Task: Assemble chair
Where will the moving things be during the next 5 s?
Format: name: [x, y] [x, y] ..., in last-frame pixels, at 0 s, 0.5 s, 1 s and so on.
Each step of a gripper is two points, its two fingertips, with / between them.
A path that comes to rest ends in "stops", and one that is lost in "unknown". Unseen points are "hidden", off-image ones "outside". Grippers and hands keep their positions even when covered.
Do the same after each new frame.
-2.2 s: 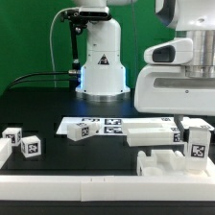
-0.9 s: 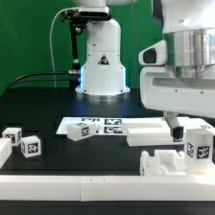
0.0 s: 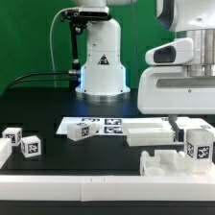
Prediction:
gripper: [186, 141]/outside [194, 140]/[212, 143] [205, 139]/[213, 144] [190, 140]/outside [184, 141]/outside [189, 143]/outside [195, 141]/[212, 145] [201, 140]/[210, 145] [189, 136]/outside [181, 139]/outside [183, 144]/[213, 143]

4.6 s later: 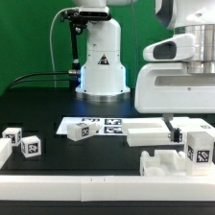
white chair leg: [199, 156] [198, 155] [197, 155] [197, 154] [198, 156] [199, 157] [198, 156] [193, 156] [196, 152] [193, 152] [185, 155]
white chair seat: [175, 167] [175, 167] [175, 167] [175, 167] [174, 167] [174, 167] [173, 167] [170, 167] [173, 164] [167, 160] [162, 163]
gripper: [180, 142]/outside [189, 144]/[208, 144] [188, 141]/[206, 144] [188, 141]/[197, 145] [191, 139]/[195, 145] [182, 137]/[213, 147] [177, 140]/outside [185, 142]/[208, 146] [198, 139]/[210, 145] [209, 140]/[210, 146] [208, 139]/[209, 149]

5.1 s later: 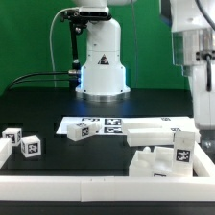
gripper: [206, 135]/[209, 147] [196, 118]/[202, 128] [175, 119]/[188, 127] [142, 117]/[167, 122] [102, 121]/[133, 122] [98, 120]/[127, 122] [73, 115]/[96, 119] [64, 118]/[84, 123] [61, 118]/[79, 125] [65, 120]/[80, 128] [69, 122]/[83, 131]

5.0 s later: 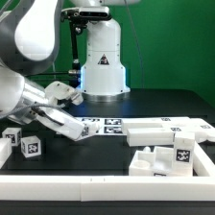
white chair leg: [83, 130] [83, 130] [86, 112] [94, 112] [121, 108] [148, 105] [160, 109] [150, 121] [140, 134] [141, 139] [142, 141]
gripper: [69, 122]/[83, 131] [73, 125]/[79, 129] [79, 95]/[87, 97] [82, 105]/[91, 108] [122, 86]/[135, 87] [139, 88]/[155, 88] [156, 94]/[173, 93] [145, 108]/[163, 108] [134, 121]/[151, 122] [138, 129]/[155, 130] [139, 131]/[156, 132]

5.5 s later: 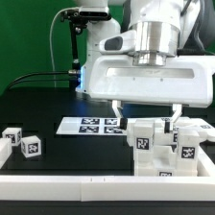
white chair leg: [187, 152] [187, 152] [187, 152] [188, 152] [192, 153] [195, 153] [197, 153] stops
white chair seat: [165, 163] [165, 163] [165, 163] [165, 163] [169, 163] [171, 164] [172, 164] [172, 164] [172, 164] [171, 165] [171, 166]
white chair leg: [144, 143] [142, 144] [141, 145] [142, 145] [146, 145] [150, 146] [151, 146] [150, 147] [152, 147] [156, 148] [156, 150]
gripper: [129, 131]/[162, 133] [118, 124]/[157, 129] [125, 126]/[163, 130] [137, 128]/[152, 130] [145, 127]/[155, 131] [160, 129]/[160, 133] [158, 125]/[171, 133] [144, 126]/[176, 133] [141, 132]/[181, 137] [153, 133]/[167, 136] [157, 135]/[161, 139]

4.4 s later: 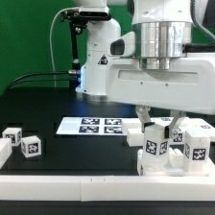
white chair leg: [156, 148] [156, 150] [155, 150] [155, 150] [155, 150] [158, 148] [158, 152] [157, 154] stops
gripper: [152, 133]/[168, 136] [157, 135]/[163, 139] [154, 135]/[165, 140] [137, 135]/[175, 139] [140, 137]/[174, 140] [152, 135]/[167, 139] [155, 138]/[159, 143] [143, 135]/[172, 143] [137, 138]/[179, 143] [144, 139]/[171, 142] [151, 138]/[162, 142]

